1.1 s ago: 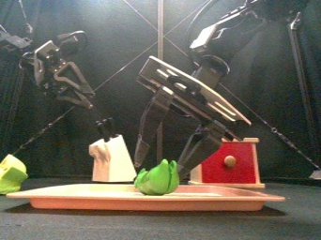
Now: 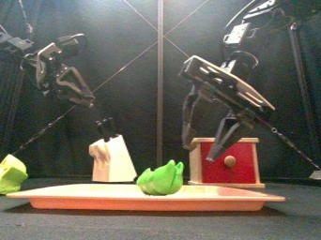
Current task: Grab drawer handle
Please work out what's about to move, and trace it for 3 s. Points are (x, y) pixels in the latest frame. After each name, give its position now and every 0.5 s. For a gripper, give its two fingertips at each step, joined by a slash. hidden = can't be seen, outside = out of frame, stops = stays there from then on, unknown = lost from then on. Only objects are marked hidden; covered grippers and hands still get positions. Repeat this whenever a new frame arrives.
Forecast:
left gripper: (94, 99)/(92, 106) (108, 81)/(106, 89) (142, 79)/(140, 85) (182, 115)/(180, 120) (190, 126)/(187, 131) (199, 136)/(195, 140) (198, 138)/(195, 143)
right gripper: (186, 148)/(209, 160) (215, 137)/(235, 145) (232, 142)/(250, 147) (231, 145)/(248, 148) (229, 145)/(246, 149) (229, 151)/(246, 154) (228, 158)/(246, 160)

